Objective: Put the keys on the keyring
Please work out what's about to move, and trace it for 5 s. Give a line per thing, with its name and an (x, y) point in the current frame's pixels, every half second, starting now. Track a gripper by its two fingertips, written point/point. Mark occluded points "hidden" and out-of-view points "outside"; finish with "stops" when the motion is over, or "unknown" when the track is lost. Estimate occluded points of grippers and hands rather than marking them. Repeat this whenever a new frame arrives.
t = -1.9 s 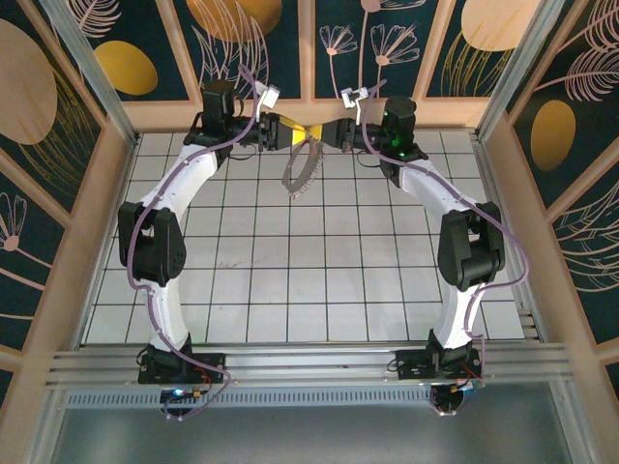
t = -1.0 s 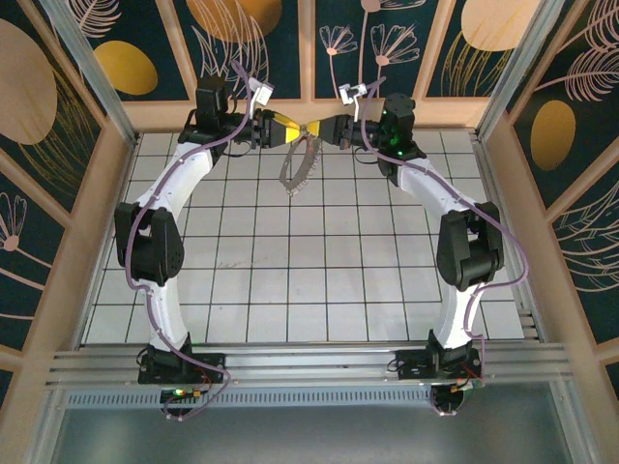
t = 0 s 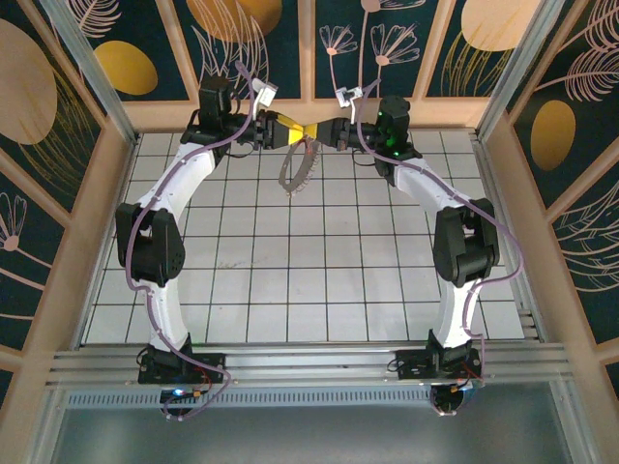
large metal keyring holder: (299, 163) (299, 163) (299, 163) (296, 160) (295, 158) (297, 159) (298, 160) (303, 162) (308, 164) (311, 162) (314, 159)
key with red tag: (309, 145) (309, 145) (310, 145) (308, 143) (307, 139) (308, 140) (309, 140) (313, 142) (318, 144) (322, 142) (326, 138)
robot's left gripper: (301, 130)/(300, 134) (302, 130)/(302, 134) (291, 121)/(291, 125) (291, 123)/(292, 127) (296, 128)/(296, 132) (297, 129)/(297, 133) (298, 128)/(298, 132) (302, 129)/(302, 131) (304, 126)/(303, 130) stops
robot's right gripper: (307, 129)/(307, 129) (307, 129)/(307, 129) (307, 128)/(307, 128) (304, 126)/(304, 126) (304, 121)/(304, 121) (304, 120)/(304, 120) (304, 122)/(304, 122) (305, 122)/(305, 122) (312, 127)/(312, 127) (320, 122)/(320, 122) (324, 120)/(324, 120)

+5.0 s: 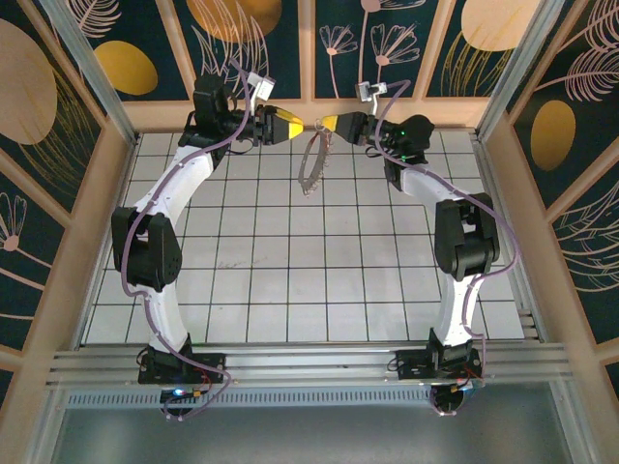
key with red tag: (326, 138) (317, 142) (317, 140) (316, 140) (314, 141) (312, 141) (310, 140) stops
robot's right gripper: (323, 120)/(323, 120) (314, 125)/(314, 125) (313, 123)/(313, 123) (309, 123)/(309, 123) (308, 124)/(308, 124) (307, 124)/(307, 124) (306, 123)/(306, 123) (335, 119)/(335, 121) (314, 144)/(320, 144) (314, 147)/(323, 145) (309, 141)/(318, 137)

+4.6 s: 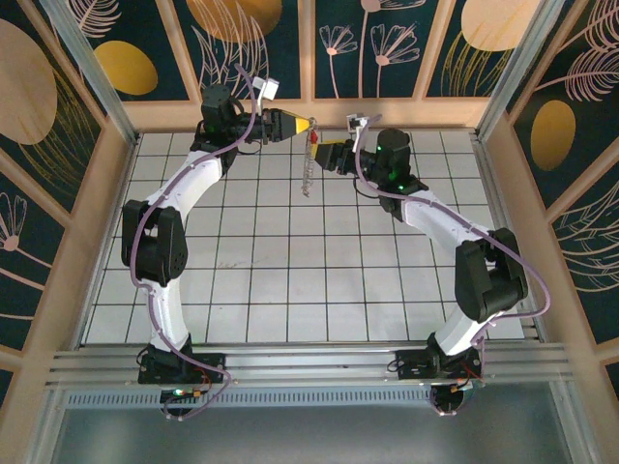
robot's right gripper: (313, 146)/(323, 144) (310, 138)/(317, 135) (311, 138)/(311, 138) (306, 143)/(306, 143) (307, 145)/(311, 144) (335, 118)/(339, 118) (320, 108)/(321, 110) (313, 110)/(313, 112) (310, 112)/(310, 114) (311, 112)/(312, 114) (318, 113)/(319, 115)

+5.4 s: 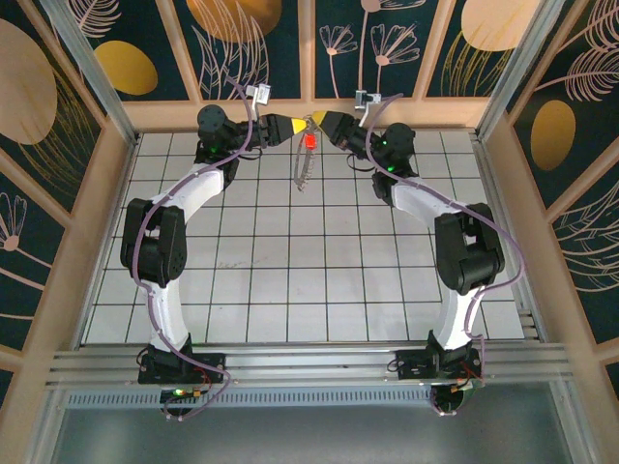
robot's left gripper: (303, 123)/(303, 123) (303, 124)/(303, 124) (304, 124)/(304, 124) (303, 124)/(303, 124) (303, 124)/(303, 124) (303, 123)/(303, 124) (301, 123)/(301, 123) (286, 108)/(287, 110) (288, 103)/(288, 108) (291, 114)/(291, 117) (295, 118)/(295, 121)

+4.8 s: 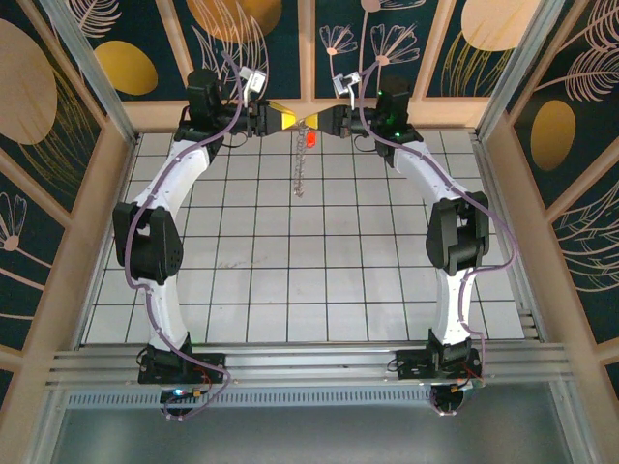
large metal keyring holder: (301, 158) (304, 155) (309, 148) (306, 150) (304, 151) (308, 153) stops
robot's left gripper: (293, 116)/(293, 119) (297, 120)/(297, 122) (298, 121)/(297, 123) (298, 121)/(298, 124) (302, 120)/(302, 123) (300, 120)/(300, 122) (289, 105)/(289, 108) (293, 113)/(293, 115) (303, 121)/(302, 124) stops

